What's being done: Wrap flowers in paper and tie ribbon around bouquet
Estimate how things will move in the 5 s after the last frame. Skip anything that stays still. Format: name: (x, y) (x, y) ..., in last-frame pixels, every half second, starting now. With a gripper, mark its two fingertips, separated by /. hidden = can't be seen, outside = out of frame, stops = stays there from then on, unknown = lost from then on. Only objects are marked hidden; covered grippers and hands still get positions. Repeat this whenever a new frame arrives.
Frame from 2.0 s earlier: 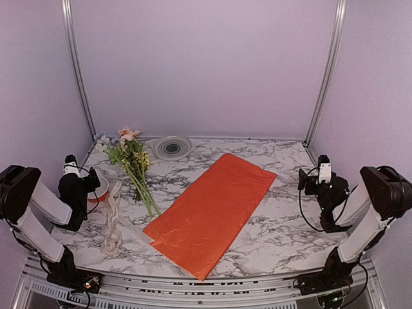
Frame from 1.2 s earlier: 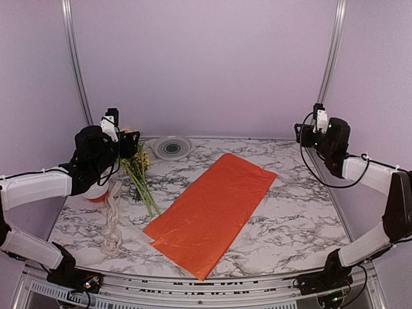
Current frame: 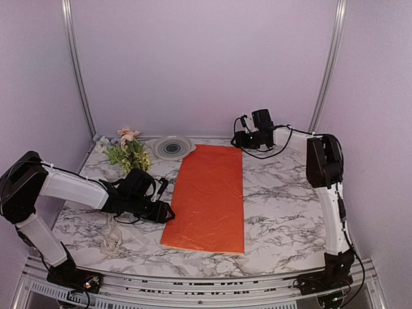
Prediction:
orange and tan wrapping paper: (209, 201) (209, 201) (209, 201) (209, 201) (210, 201) (220, 197) (237, 190) (251, 182) (254, 172) (248, 182) (243, 182)
robot's left gripper: (163, 215)/(175, 217) (133, 183)/(150, 182) (133, 185)/(150, 184) (135, 187)/(152, 186) (135, 187)/(152, 187) (149, 185)/(164, 190) (209, 216)/(219, 233) (189, 186)/(204, 205) (184, 136)/(198, 164) (180, 121)/(193, 152) (171, 110)/(193, 129)
robot's right gripper: (231, 144)/(241, 145) (160, 226)/(169, 209) (156, 245)/(165, 224) (163, 240)/(169, 225) (168, 224)/(168, 223) (230, 159)/(230, 159) (270, 171)/(270, 171) (252, 123)/(252, 123) (243, 131)/(243, 130) (250, 132)/(250, 132) (314, 148)/(315, 148)

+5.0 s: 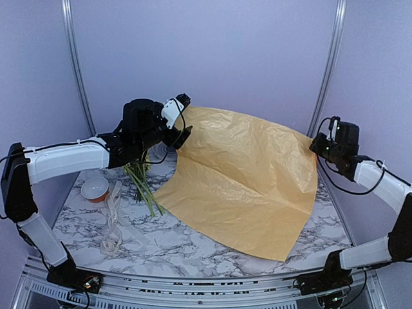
orange and tan wrapping paper: (243, 181) (243, 202) (243, 212) (239, 207) stops
white flower stem: (122, 172) (122, 172) (122, 172) (122, 172) (122, 172) (122, 172) (122, 172) (125, 170) (125, 166) (140, 145) (165, 123)
robot's left gripper: (170, 109)/(192, 128) (188, 152)/(208, 168) (187, 188)/(203, 203) (184, 171)/(201, 185) (150, 148)/(168, 151) (123, 179)/(132, 176) (131, 177)/(139, 174) (138, 174)/(141, 174) (132, 176)/(133, 176) (122, 148)/(122, 148) (167, 157)/(167, 158)
robot's right gripper: (313, 141)/(313, 141) (328, 181)/(328, 181) (320, 160)/(340, 172) (269, 188)/(288, 189) (275, 176)/(288, 177) (273, 167)/(284, 168) (274, 171)/(285, 171) (274, 172)/(285, 173) (275, 171)/(286, 171) (267, 167)/(277, 167) (183, 164)/(191, 159)

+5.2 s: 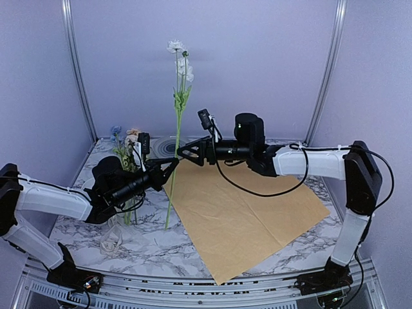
white flower stem: (178, 116) (215, 122) (236, 154) (241, 172) stops
pale pink rose with dark leaves: (133, 164) (133, 164) (133, 164) (133, 164) (133, 164) (132, 163) (130, 150) (141, 106) (172, 101) (221, 127) (233, 163)
robot's left gripper: (177, 161)/(178, 161) (180, 164)/(191, 167) (150, 163)/(167, 163) (127, 175)/(144, 173) (122, 186)/(132, 185) (131, 177)/(135, 176) (126, 166)/(126, 166) (151, 137)/(151, 137) (160, 135)/(161, 135) (130, 164)/(146, 160) (112, 184)/(127, 180)
robot's right gripper: (178, 152)/(185, 148) (196, 143)/(196, 143) (234, 161)/(235, 161) (240, 171)/(247, 174) (246, 155)/(254, 157) (246, 164)/(255, 164) (245, 162)/(253, 162) (167, 169)/(175, 158) (160, 164)/(160, 164) (228, 176)/(228, 176) (235, 194)/(239, 195)

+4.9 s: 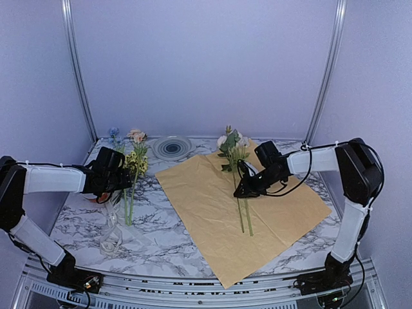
blue flower stem: (120, 169) (121, 168) (121, 164) (120, 141) (165, 92) (208, 115) (227, 153) (237, 170) (240, 174) stops
peach flower stem: (135, 168) (135, 168) (135, 168) (134, 169) (134, 169) (134, 169) (134, 169) (134, 169) (134, 169) (135, 167) (145, 142)
robot's left gripper: (112, 182)/(129, 178) (121, 184)/(127, 183) (125, 189)/(126, 188) (117, 167)/(117, 167) (156, 151)/(157, 152) (191, 168)/(193, 169) (176, 163)/(193, 169) (168, 167)/(185, 171) (167, 167)/(184, 171) (122, 175)/(138, 172) (131, 188)/(138, 188)
robot's right gripper: (235, 195)/(238, 195) (240, 182)/(245, 182) (240, 182)/(245, 182) (240, 179)/(245, 180) (193, 144)/(198, 140) (184, 132)/(184, 132) (232, 159)/(233, 160) (234, 179)/(235, 180) (231, 173)/(236, 175) (241, 153)/(252, 155) (238, 164)/(250, 164)

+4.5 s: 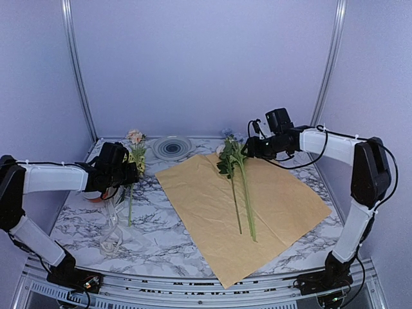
peach flower stem: (134, 169) (144, 144) (154, 119) (170, 100) (200, 104) (226, 152) (221, 171) stops
yellow flower bunch: (130, 173) (130, 173) (130, 173) (130, 173) (130, 173) (130, 173) (130, 173) (130, 173) (130, 172) (125, 162) (124, 115)
robot's left gripper: (122, 175)/(138, 172) (131, 188)/(138, 188) (132, 177)/(132, 177) (166, 156)/(167, 156) (191, 169)/(199, 176) (163, 160)/(186, 167) (146, 170)/(169, 178) (126, 174)/(138, 176) (125, 176)/(136, 178) (123, 164)/(124, 164) (131, 126)/(132, 126)
robot's right gripper: (241, 153)/(252, 155) (238, 164)/(250, 164) (236, 161)/(248, 160) (185, 141)/(192, 133) (184, 138)/(185, 137) (224, 174)/(225, 174) (225, 174)/(231, 175) (222, 160)/(228, 160) (222, 164)/(229, 164) (225, 163)/(231, 163) (203, 157)/(208, 154)

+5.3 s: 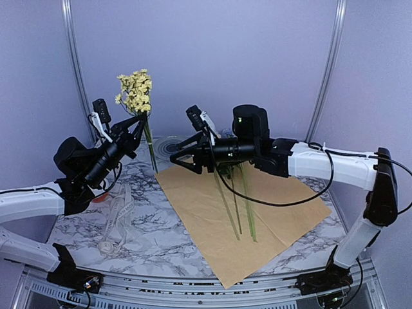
orange and tan wrapping paper: (238, 207) (238, 207) (238, 207) (238, 207) (238, 207) (239, 207) (233, 207) stops
white flower stem: (242, 175) (242, 175) (242, 175) (242, 175) (242, 175) (242, 175) (236, 175) (232, 174) stops
pale pink rose with dark leaves: (231, 169) (231, 169) (231, 169) (231, 169) (231, 169) (231, 169) (223, 170) (219, 170) stops
blue flower stem: (241, 174) (241, 174) (241, 174) (241, 174) (241, 174) (241, 174) (234, 173) (230, 173) stops
peach flower stem: (219, 174) (219, 174) (218, 174) (217, 174) (217, 174) (217, 174) (210, 174) (206, 174) stops
yellow flower bunch: (138, 103) (166, 116) (186, 136) (206, 157) (210, 162) (210, 162) (204, 162) (200, 162) stops
robot's left gripper: (146, 117)/(146, 117) (170, 129)/(172, 130) (171, 169)/(189, 169) (170, 185)/(186, 187) (151, 181)/(170, 183) (160, 186)/(175, 182) (164, 191)/(164, 191) (146, 186)/(158, 183) (204, 223)/(207, 248) (225, 264)/(216, 284) (228, 271)/(228, 272)
robot's right gripper: (171, 159)/(177, 149) (167, 155)/(168, 154) (228, 170)/(229, 170) (222, 168)/(231, 168) (274, 176)/(284, 178) (284, 189)/(294, 191) (279, 181)/(288, 183) (271, 168)/(282, 168) (242, 207)/(252, 203) (236, 244)/(246, 239) (232, 241)/(241, 237)

